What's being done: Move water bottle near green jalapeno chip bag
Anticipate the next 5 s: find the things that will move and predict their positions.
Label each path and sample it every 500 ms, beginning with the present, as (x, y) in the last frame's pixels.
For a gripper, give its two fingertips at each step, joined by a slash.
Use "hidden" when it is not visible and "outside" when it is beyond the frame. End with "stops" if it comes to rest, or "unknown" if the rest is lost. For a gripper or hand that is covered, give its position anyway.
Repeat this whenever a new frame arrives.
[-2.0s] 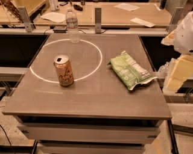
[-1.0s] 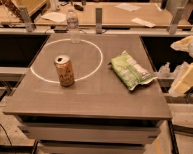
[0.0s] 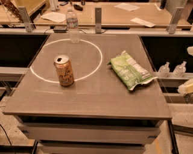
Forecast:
robot gripper with yellow fingers: (179, 90)/(188, 50) (170, 81)/(188, 52) (160, 72)/(187, 53) (158, 70)/(187, 52) (158, 70)/(185, 51) (153, 64)/(174, 45) (148, 54)/(166, 37) (136, 53)/(153, 38) (122, 49)/(142, 35) (112, 46)/(130, 30) (108, 44)/(122, 24)

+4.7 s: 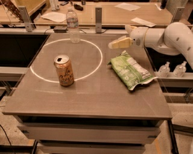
robot gripper with yellow fingers: (109, 46)/(126, 27) (108, 44)/(120, 22) (105, 42)/(116, 20) (99, 41)/(109, 18) (89, 38)/(102, 17) (84, 37)/(99, 18) (80, 36)/(99, 18) (77, 35)/(99, 18) (76, 34)/(98, 18) (76, 32)/(97, 17) (76, 31)/(96, 17)

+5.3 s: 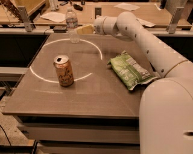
clear plastic water bottle: (73, 26) (73, 26) (73, 26) (73, 26) (73, 26) (73, 26) (73, 26) (73, 26) (75, 25) (78, 22) (82, 15)
robot gripper with yellow fingers: (75, 31)/(96, 17) (71, 30)/(91, 18) (70, 30)/(90, 18) (69, 29)/(89, 17) (67, 28)/(87, 17) (66, 28)/(85, 16) (64, 27)/(82, 16) (65, 26)/(79, 17) (68, 24)/(78, 18) (72, 19)/(78, 16) (75, 10)/(82, 7)

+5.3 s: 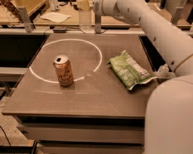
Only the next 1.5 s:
clear plastic water bottle: (84, 10) (90, 1) (97, 0) (108, 21)
robot gripper with yellow fingers: (77, 4)/(84, 1) outside outside (104, 23)/(112, 20)

